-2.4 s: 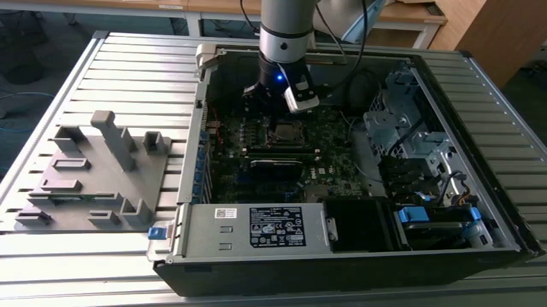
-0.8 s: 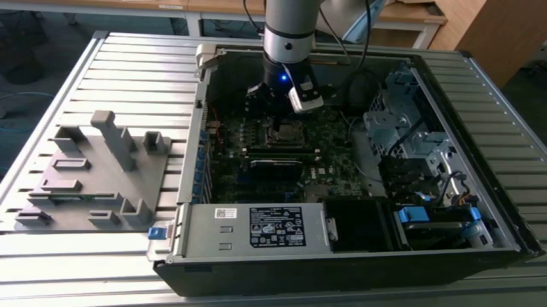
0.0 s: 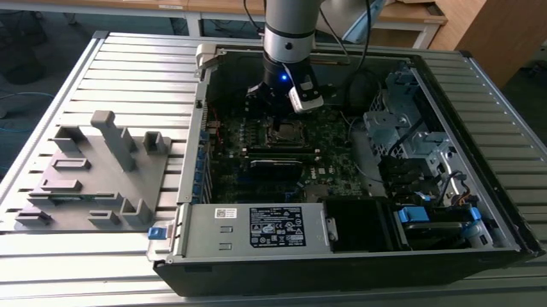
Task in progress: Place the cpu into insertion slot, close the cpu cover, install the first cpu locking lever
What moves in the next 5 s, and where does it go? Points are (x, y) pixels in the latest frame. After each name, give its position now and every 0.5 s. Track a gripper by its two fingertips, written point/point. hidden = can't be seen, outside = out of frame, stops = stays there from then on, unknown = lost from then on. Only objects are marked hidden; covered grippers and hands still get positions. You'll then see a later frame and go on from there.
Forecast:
gripper: (279, 128)/(279, 128) (279, 121)/(279, 121) (280, 122)/(279, 122) (280, 122)/(280, 122) (281, 122)/(281, 122) (281, 122)/(281, 122) (278, 122)/(277, 122) (274, 122)/(274, 122) stops

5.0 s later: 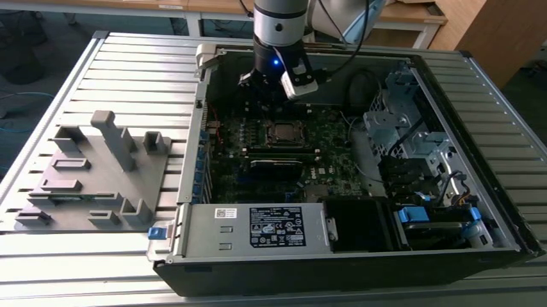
gripper: (274, 119)/(274, 119) (274, 118)/(274, 118) (274, 118)/(273, 118) (273, 118)/(273, 118) (273, 117)/(273, 117) (273, 117)/(273, 117) (273, 117)/(273, 117) (271, 115)/(271, 115) (266, 113)/(266, 113) (263, 113)/(262, 113) (260, 112)/(260, 111)

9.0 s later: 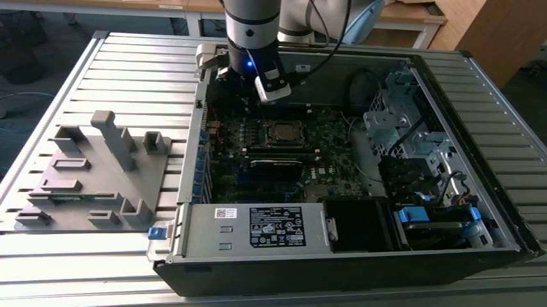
metal cpu locking lever: (262, 113) (262, 113) (262, 113) (262, 113) (262, 113) (262, 113) (265, 112) (269, 112) (273, 113) stops
gripper: (255, 109)/(255, 109) (254, 108)/(254, 108) (253, 107)/(253, 107) (252, 105)/(252, 105) (251, 103)/(251, 103) (252, 102)/(252, 102) (258, 102)/(258, 102) (264, 102)/(264, 102) stops

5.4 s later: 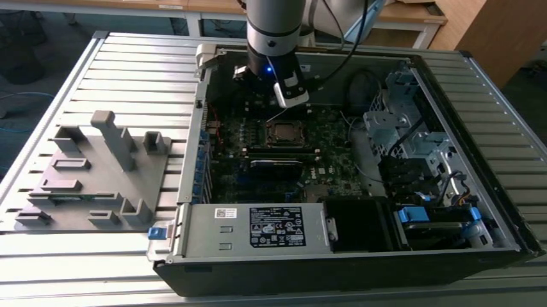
gripper: (268, 104)/(268, 104) (269, 105)/(269, 105) (271, 105)/(271, 105) (271, 105)/(271, 105) (272, 106)/(271, 106) (272, 107)/(272, 107) (275, 107)/(275, 107) (278, 108)/(278, 108) stops

